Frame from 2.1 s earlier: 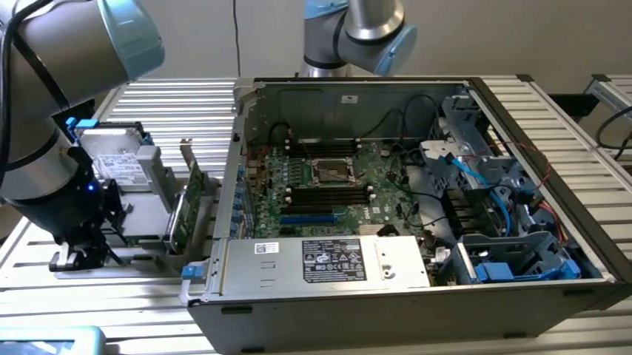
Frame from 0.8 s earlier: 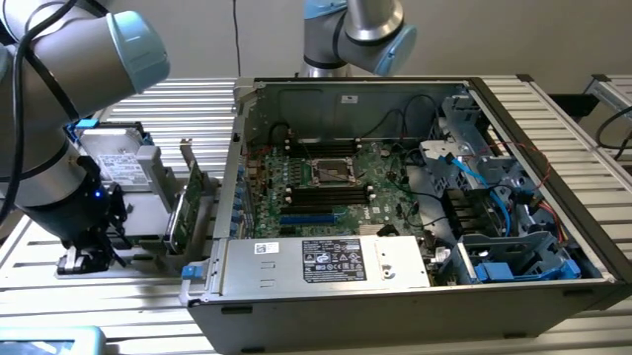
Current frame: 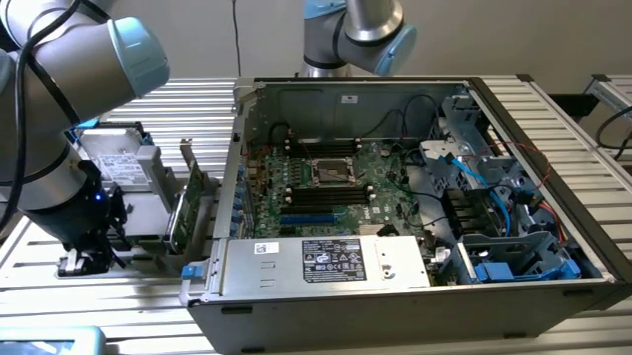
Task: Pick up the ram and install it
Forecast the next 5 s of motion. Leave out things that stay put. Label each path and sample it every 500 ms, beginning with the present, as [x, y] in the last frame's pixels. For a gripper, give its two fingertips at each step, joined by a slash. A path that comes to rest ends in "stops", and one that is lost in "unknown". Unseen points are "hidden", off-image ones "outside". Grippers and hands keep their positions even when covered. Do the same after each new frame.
green RAM stick: [110, 257] [110, 257] [107, 255] [100, 248] [93, 241] [86, 235] [83, 226] [84, 213] [91, 205] [101, 198] [117, 192]
gripper: [124, 252]/[117, 269] [123, 257]/[120, 267] [118, 258]/[117, 260] [110, 252]/[109, 254] [103, 245]/[102, 247] [97, 236]/[96, 239] [96, 227]/[95, 229] [98, 216]/[97, 219] [104, 205]/[103, 208] [115, 195]/[113, 198] [129, 187]/[128, 190]

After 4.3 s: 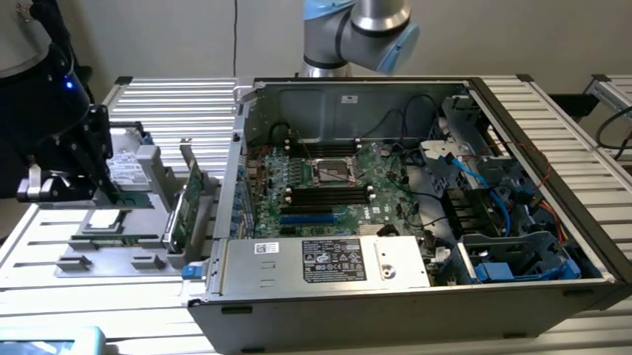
green RAM stick: [95, 200] [111, 195] [127, 189] [143, 184] [163, 182] [182, 180] [202, 178] [221, 177] [243, 175] [261, 175] [280, 173]
gripper: [110, 199]/[109, 202] [123, 190]/[122, 193] [141, 185]/[140, 188] [161, 182]/[160, 184] [181, 179]/[180, 181] [201, 177]/[201, 179] [222, 176]/[222, 178] [243, 175]/[242, 178] [263, 174]/[263, 177] [284, 174]/[283, 177] [304, 173]/[304, 176]

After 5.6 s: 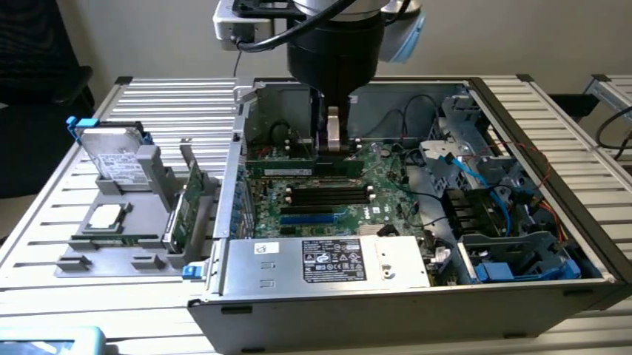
green RAM stick: [304, 169] [313, 160] [321, 151] [327, 144] [329, 139] [331, 133] [333, 128] [333, 129] [333, 131] stops
gripper: [322, 168]/[323, 170] [328, 158]/[328, 161] [335, 150]/[335, 152] [343, 144]/[343, 146] [348, 136]/[349, 138] [348, 129]/[348, 131] [347, 127]/[348, 128] [347, 125]/[347, 127] [346, 125]/[347, 126] [346, 128]/[346, 130] [345, 133]/[345, 135]

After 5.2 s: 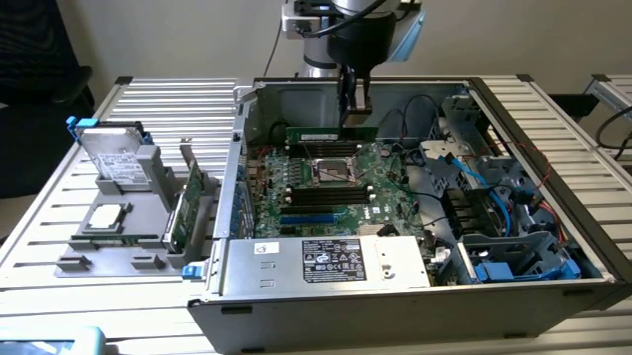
green RAM stick: [332, 135] [332, 138] [332, 141] [332, 143] [332, 148] [332, 151] [332, 155] [332, 158] [332, 161] [332, 164] [332, 167]
gripper: [345, 135]/[345, 136] [345, 138]/[345, 140] [345, 139]/[345, 140] [344, 143]/[345, 145] [344, 147]/[344, 149] [343, 151]/[344, 153] [343, 155]/[343, 156] [343, 159]/[343, 160] [343, 162]/[344, 164] [343, 166]/[343, 168] [343, 168]/[343, 169]

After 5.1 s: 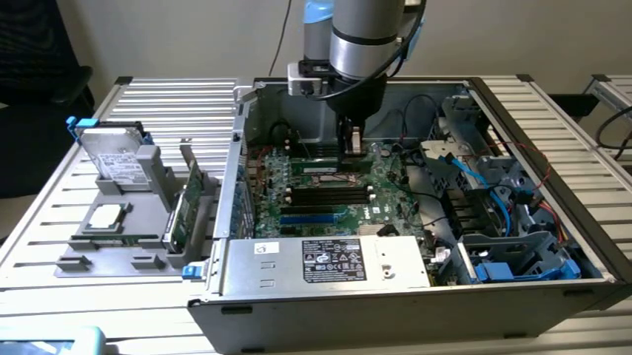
green RAM stick: [332, 168] [332, 169] [331, 171] [331, 172] [331, 174] [331, 175] [331, 176] [331, 178] stops
gripper: [343, 168]/[343, 170] [343, 170]/[343, 172] [343, 172]/[343, 174] [343, 173]/[343, 175] [343, 173]/[343, 175] [343, 174]/[343, 176] [343, 176]/[343, 178] stops

